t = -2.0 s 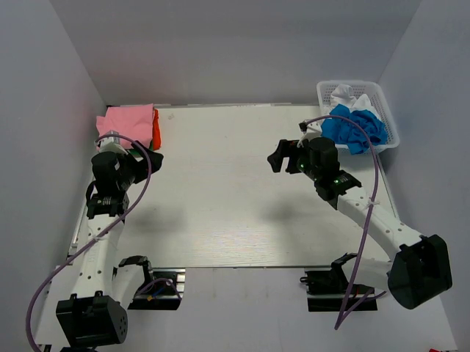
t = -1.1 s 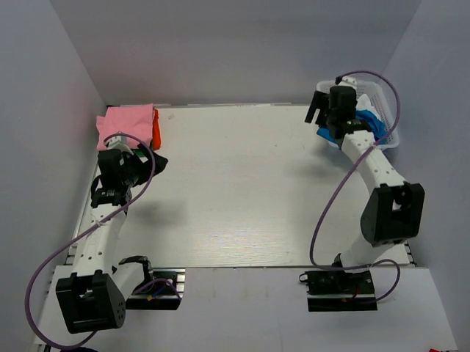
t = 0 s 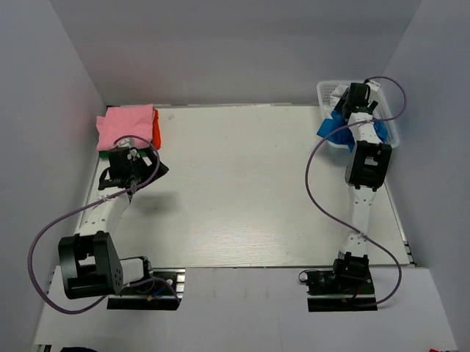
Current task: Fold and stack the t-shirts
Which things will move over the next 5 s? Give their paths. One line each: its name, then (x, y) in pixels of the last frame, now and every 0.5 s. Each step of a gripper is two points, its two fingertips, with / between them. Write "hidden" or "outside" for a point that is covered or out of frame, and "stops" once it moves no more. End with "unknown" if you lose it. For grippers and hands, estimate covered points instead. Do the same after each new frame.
blue t-shirt: (352, 129) (357, 115) (362, 93) (365, 87) (361, 93) (356, 113) (354, 123) (355, 121) (362, 101) (355, 61) (249, 124)
white t-shirt: (353, 103) (352, 91) (353, 70) (354, 63) (351, 71) (343, 100) (339, 114) stops
robot's left gripper: (149, 179)/(168, 168) (150, 180)/(168, 168) (148, 168)/(167, 158) (147, 163)/(166, 153) (149, 167)/(167, 156) (151, 171)/(169, 160) (153, 177)/(171, 165) (151, 178)/(169, 166) (150, 173)/(169, 161) (149, 166)/(168, 156) (148, 170)/(166, 158)
robot's right gripper: (344, 107)/(361, 116) (353, 109)/(354, 110) (382, 50)/(384, 51) (387, 27)/(390, 27) (377, 45)/(393, 49) (368, 78)/(392, 85) (355, 96)/(377, 102) (359, 127)/(359, 127) (387, 69)/(387, 69) outside (261, 95)/(261, 95)

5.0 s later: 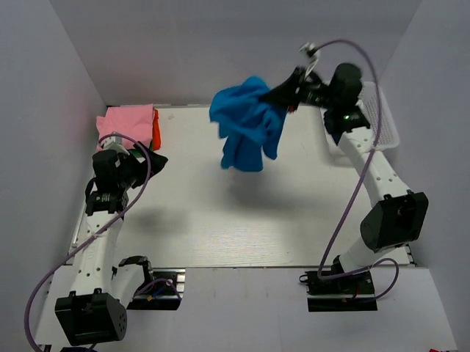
blue t-shirt: (249, 123) (235, 179) (235, 180) (236, 178) (224, 114) (226, 119) (240, 169) (242, 175) (238, 178) (228, 191) (224, 195)
robot's left gripper: (148, 170)/(166, 158) (156, 189)/(173, 174) (176, 181)/(192, 170) (194, 168)/(194, 168) (171, 40)/(171, 40) (151, 119)/(151, 119) (163, 216)/(181, 200) (184, 160)/(204, 149) (199, 154)/(218, 147) (196, 217)/(218, 210) (210, 172)/(235, 168)
robot's right gripper: (261, 95)/(261, 95) (284, 152)/(304, 154) (277, 195)/(297, 197) (274, 186)/(274, 186) (288, 68)/(288, 68) (296, 141)/(296, 141) (289, 190)/(310, 193) (287, 185)/(308, 189) (285, 189)/(306, 193) (269, 145)/(288, 146) (265, 138)/(285, 136)

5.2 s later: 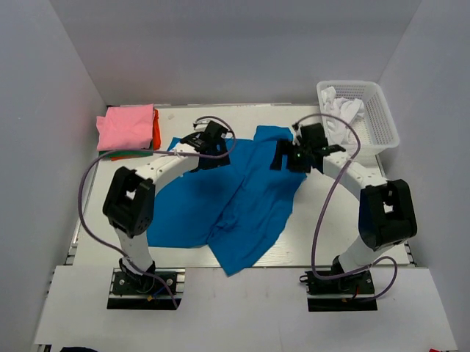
blue t-shirt: (224, 195) (229, 192) (235, 189) (241, 187) (239, 184) (237, 179) stops
robot's left gripper: (198, 168)/(221, 162) (176, 178)/(197, 169) (177, 178)/(198, 169) (177, 168)/(198, 159) (168, 162)/(187, 152) (168, 146)/(185, 134) (174, 143)/(193, 132) (151, 229)/(169, 210) (147, 243)/(160, 221) (155, 222)/(155, 222) (155, 224)/(155, 224)
robot's right gripper: (270, 168)/(290, 169) (269, 188)/(287, 193) (295, 159)/(315, 166) (288, 152)/(309, 155) (284, 149)/(304, 152) (286, 139)/(305, 144) (278, 134)/(299, 136) (271, 193)/(293, 193) (282, 229)/(304, 227) (282, 243)/(303, 240) (298, 246)/(298, 246)

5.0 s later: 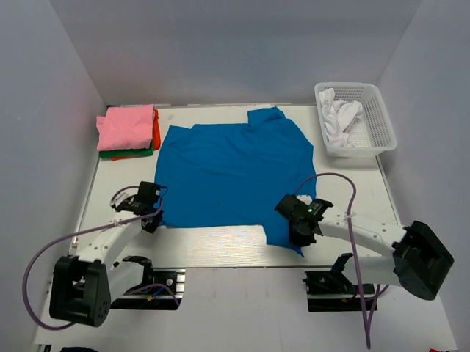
blue t-shirt: (238, 177) (241, 180) (240, 174) (239, 165) (240, 161) (240, 161) (240, 161) (238, 161) (240, 170) (245, 196) (245, 196)
robot's left gripper: (156, 224)/(156, 224) (158, 226)/(158, 226) (158, 201)/(158, 201) (153, 170)/(153, 170) (152, 161)/(163, 142) (164, 181)/(180, 164) (166, 188)/(183, 172) (162, 189)/(180, 174) (162, 193)/(180, 178) (161, 222)/(179, 204) (157, 174)/(173, 158)
robot's right gripper: (297, 245)/(297, 245) (300, 241)/(300, 241) (294, 203)/(294, 203) (295, 169)/(295, 169) (280, 145)/(301, 148) (268, 174)/(288, 175) (258, 164)/(276, 168) (260, 138)/(278, 143) (275, 177)/(295, 184) (292, 203)/(313, 209) (283, 146)/(305, 150)

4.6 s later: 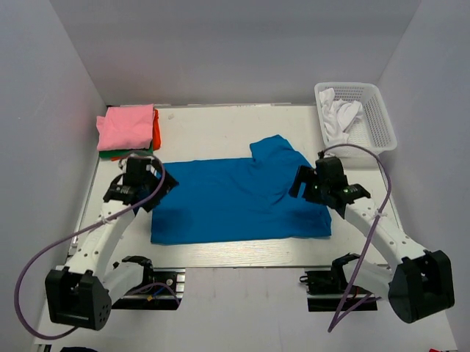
blue t-shirt: (245, 196) (245, 196) (245, 196) (245, 196) (243, 193) (242, 209) (242, 211) stops
robot's left gripper: (159, 201)/(177, 183) (155, 178)/(172, 163) (155, 170)/(164, 163) (159, 168)/(159, 168) (156, 157)/(156, 157) (155, 197)/(155, 197) (143, 223)/(158, 202) (148, 202)/(165, 183) (151, 217)/(168, 199) (155, 219)/(166, 206) (161, 208)/(161, 208)
robot's right gripper: (290, 190)/(312, 196) (277, 133)/(299, 136) (269, 136)/(289, 135) (276, 136)/(276, 136) (287, 126)/(287, 126) (304, 174)/(304, 174) (297, 201)/(313, 203) (270, 187)/(285, 186) (277, 196)/(277, 196) (278, 218)/(297, 215) (274, 210)/(295, 207)

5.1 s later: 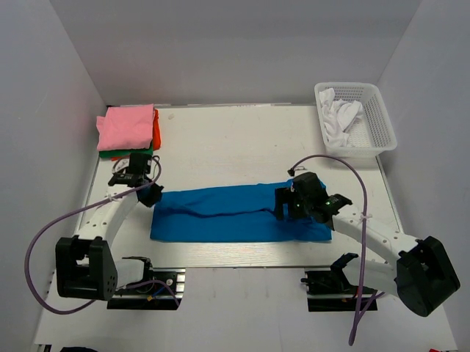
blue t-shirt: (243, 213) (243, 213) (243, 213) (241, 210) (231, 190) (231, 183) (233, 187) (233, 188) (235, 184) (244, 172) (244, 172)
robot's left gripper: (158, 198)/(158, 198) (145, 215)/(153, 204) (139, 201)/(155, 180) (157, 214)/(176, 198) (175, 227)/(194, 211) (208, 236)/(232, 228) (213, 253)/(240, 249) (188, 212)/(213, 201) (188, 186)/(211, 177) (197, 205)/(220, 199) (209, 233)/(228, 230)
robot's right gripper: (275, 213)/(296, 209) (277, 216)/(298, 213) (277, 206)/(298, 205) (278, 204)/(300, 207) (251, 151)/(270, 149) (227, 140)/(243, 135) (230, 131)/(247, 126) (234, 171)/(253, 167) (238, 162)/(257, 161) (246, 164)/(265, 161) (260, 225)/(279, 224)

